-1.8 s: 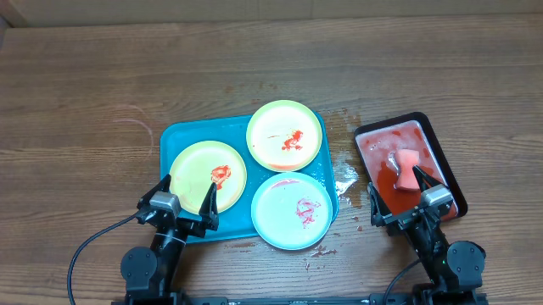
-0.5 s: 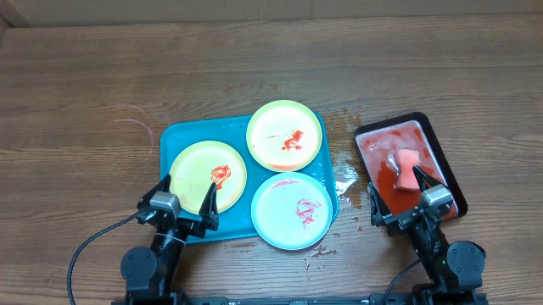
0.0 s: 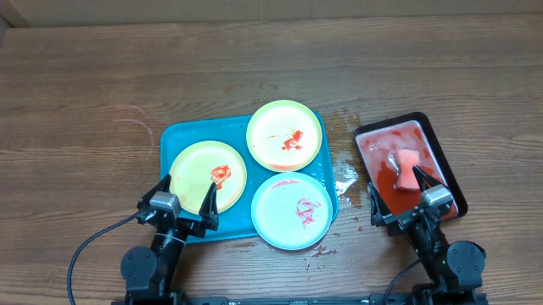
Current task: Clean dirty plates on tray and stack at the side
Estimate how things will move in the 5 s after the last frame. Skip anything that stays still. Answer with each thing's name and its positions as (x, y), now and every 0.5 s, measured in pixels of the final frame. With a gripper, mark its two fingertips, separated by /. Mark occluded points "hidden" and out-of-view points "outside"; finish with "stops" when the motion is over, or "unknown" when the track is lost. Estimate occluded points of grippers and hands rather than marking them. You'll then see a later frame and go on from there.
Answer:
robot's right gripper: (370, 184)/(412, 168) (370, 184)/(412, 168) (370, 184)/(412, 168) (370, 184)/(412, 168) (370, 184)/(412, 168) (371, 183)/(413, 164) (369, 174)/(407, 158) (358, 158)/(393, 168) (357, 179)/(393, 196) (356, 176)/(393, 192) (356, 175)/(393, 190)

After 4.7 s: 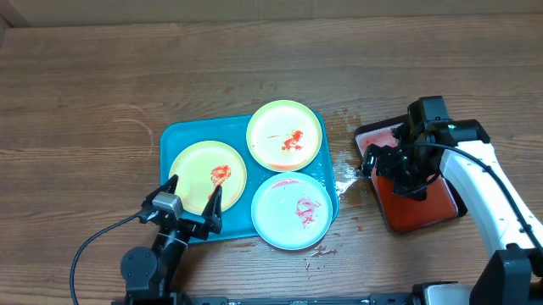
pink and green sponge: hidden hidden (406, 169) (408, 170) (406, 170) (398, 169) (390, 167) (392, 160) (396, 159) (395, 164) (382, 160)
robot's left gripper: (177, 177)/(218, 187) (169, 170)/(210, 171) (172, 155)/(210, 146) (174, 156)/(211, 146) (173, 154)/(211, 144) (177, 151)/(207, 144) stops
robot's right gripper: (356, 175)/(393, 190) (356, 175)/(393, 190) (382, 174)/(421, 194) (389, 157)/(421, 170) (393, 173)/(407, 178) (399, 175)/(400, 175) (395, 160)/(395, 160) (376, 150)/(376, 150) (393, 165)/(393, 165) (398, 171)/(398, 171) (379, 164)/(379, 164)

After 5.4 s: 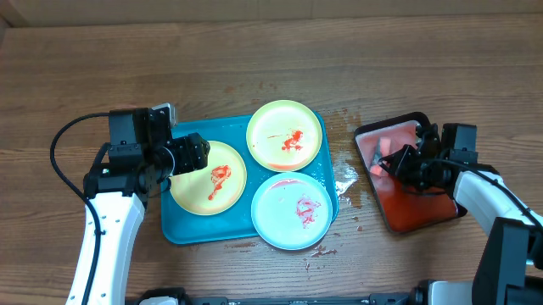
pink and green sponge: (381, 158) (394, 164) (391, 164) (388, 163) stops
robot's right gripper: (381, 164)/(381, 164) (387, 164)/(397, 174) (395, 171)/(400, 178) (413, 173)/(419, 181) (413, 169)/(421, 177) (351, 151)/(356, 153) (356, 152)/(360, 154) (352, 156)/(357, 158) (365, 145)/(369, 147) (379, 155)/(386, 159) (382, 158)/(382, 158)

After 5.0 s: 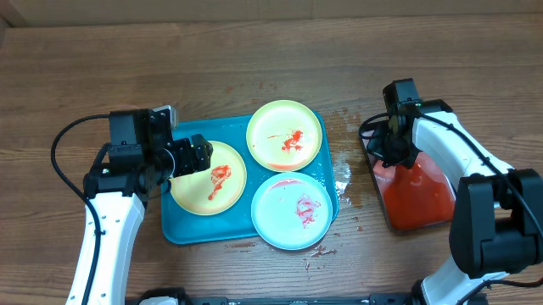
pink and green sponge: (385, 160) (386, 157) (407, 149) (393, 154) (387, 154) (392, 163) (394, 166) (398, 169) stops
robot's right gripper: (382, 158)/(382, 158) (385, 151)/(385, 151) (420, 140)/(420, 140) (394, 152)/(394, 152) (390, 155)/(390, 155) (399, 166)/(399, 166) (404, 170)/(416, 182) (408, 179)/(421, 191) (424, 153)/(458, 183) (410, 146)/(434, 179) (380, 144)/(408, 176)

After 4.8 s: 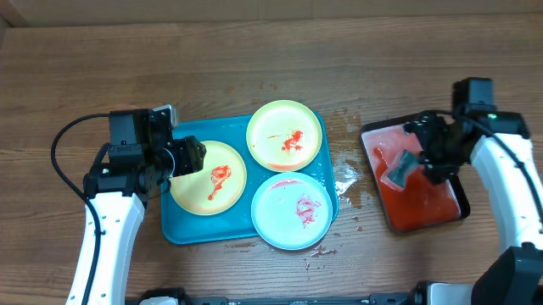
pink and green sponge: (401, 169) (400, 169) (398, 169) (401, 170) (407, 170) (413, 170) (411, 150) (410, 149) (391, 153) (394, 161) (393, 160)
robot's left gripper: (182, 153)/(204, 149) (172, 152)/(202, 145) (171, 152)/(202, 145) (171, 153)/(202, 145) (171, 153)/(202, 146) (170, 156)/(204, 148) (172, 157)/(202, 150) (175, 156)/(198, 151) (177, 156)/(196, 152) (178, 156)/(196, 152) (182, 154)/(191, 152)
robot's right gripper: (401, 135)/(421, 170) (382, 157)/(417, 182) (391, 159)/(412, 173) (391, 163)/(406, 173) (414, 168)/(417, 171) (416, 164)/(416, 164) (413, 153)/(413, 153) (409, 151)/(409, 151) (388, 152)/(389, 152) (392, 162)/(392, 162) (396, 166)/(396, 166)

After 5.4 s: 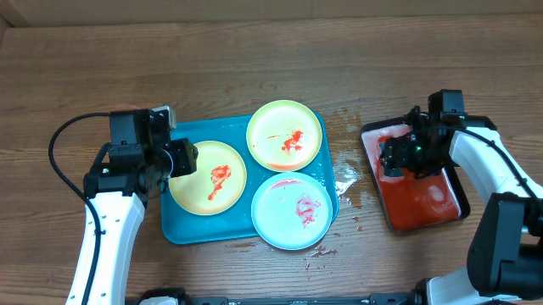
pink and green sponge: (392, 159) (392, 159) (388, 159) (386, 157) (385, 157) (385, 157) (387, 158) (393, 158) (395, 157) (403, 153) (408, 156)
robot's left gripper: (178, 155)/(195, 151) (178, 155)/(195, 151) (178, 155)/(196, 151) (178, 155)/(196, 151) (177, 155)/(196, 151) (176, 155)/(197, 151) (176, 155)/(197, 151) (177, 155)/(197, 151) (174, 159)/(200, 153) (172, 160)/(202, 153) (181, 171)/(195, 168)
robot's right gripper: (380, 162)/(408, 166) (378, 162)/(395, 164) (382, 161)/(390, 161) (373, 158)/(396, 160) (371, 152)/(404, 153) (371, 153)/(405, 154) (386, 156)/(408, 156) (394, 155)/(397, 155) (392, 160)/(392, 160) (402, 145)/(402, 145) (409, 154)/(410, 154)

